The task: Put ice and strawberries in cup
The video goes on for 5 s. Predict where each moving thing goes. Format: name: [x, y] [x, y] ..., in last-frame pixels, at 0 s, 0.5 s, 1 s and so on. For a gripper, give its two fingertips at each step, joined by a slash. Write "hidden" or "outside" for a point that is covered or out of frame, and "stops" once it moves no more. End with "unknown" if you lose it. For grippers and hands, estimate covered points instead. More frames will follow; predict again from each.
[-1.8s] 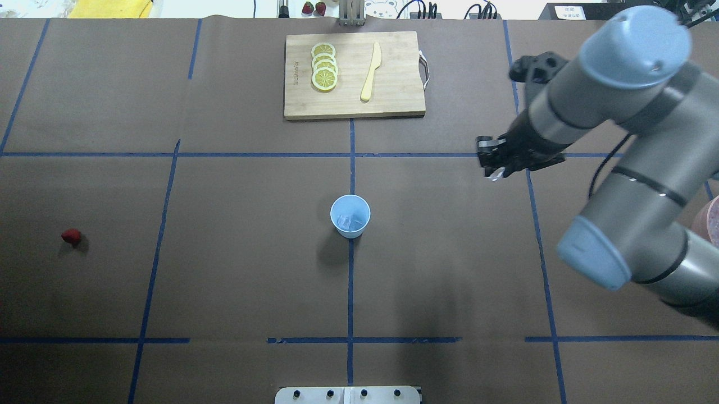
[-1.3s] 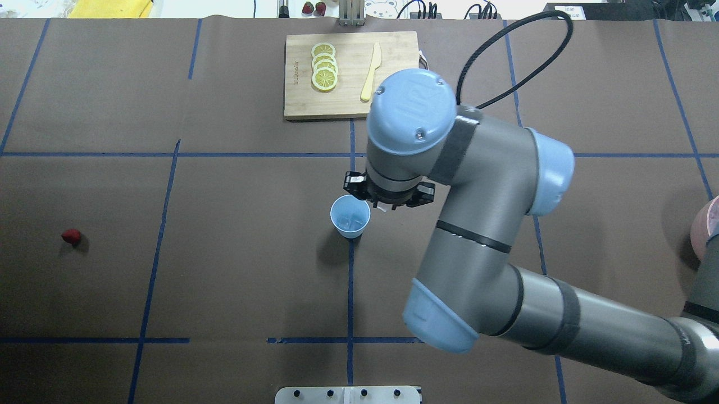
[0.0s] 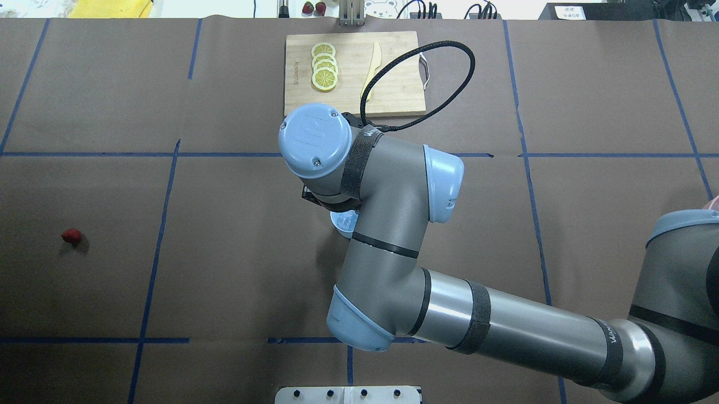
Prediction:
left gripper: outside outside outside outside outside outside outside outside [0, 182]/[12, 182] [19, 198]/[50, 199] [42, 218]/[83, 219]
right gripper: [333, 208]/[347, 209] [318, 204]/[364, 210] [350, 160]/[399, 161] [500, 102]/[551, 97] [657, 91]/[686, 78] outside outside outside outside outside outside

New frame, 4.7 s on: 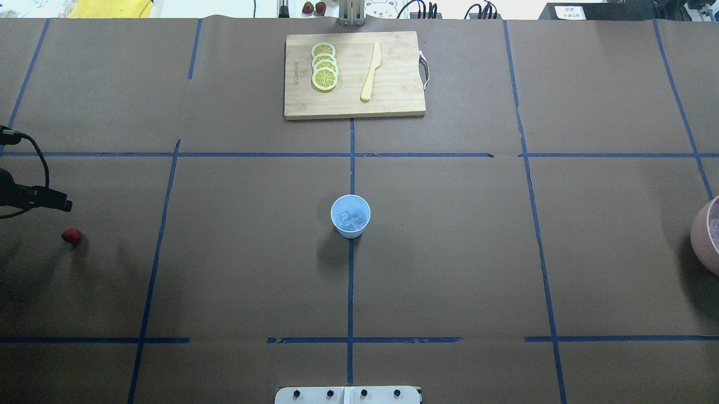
red strawberry: [72, 236] [72, 236] [72, 236] [72, 236] hidden hidden hidden [125, 187] [170, 183] [259, 183] [322, 191]
left gripper: [28, 206]/[69, 208] [48, 223]/[88, 224] [50, 230]/[89, 231] [52, 235]/[90, 235] [61, 237]/[83, 237] [66, 231]/[83, 232] [71, 217]/[88, 218] [103, 196]/[121, 197] [160, 183]/[180, 184] [249, 183]/[269, 183] [311, 191]/[332, 191]

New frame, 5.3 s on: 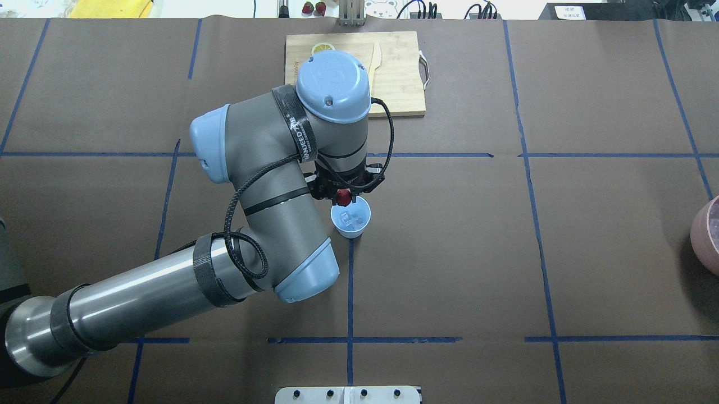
red strawberry: [344, 196] [348, 212] stops
left gripper: [334, 196]/[354, 196] [329, 207]/[370, 203] [308, 205]/[360, 200] [205, 170]/[257, 175] [73, 120]/[103, 133] [0, 92]/[11, 108] outside outside outside outside outside

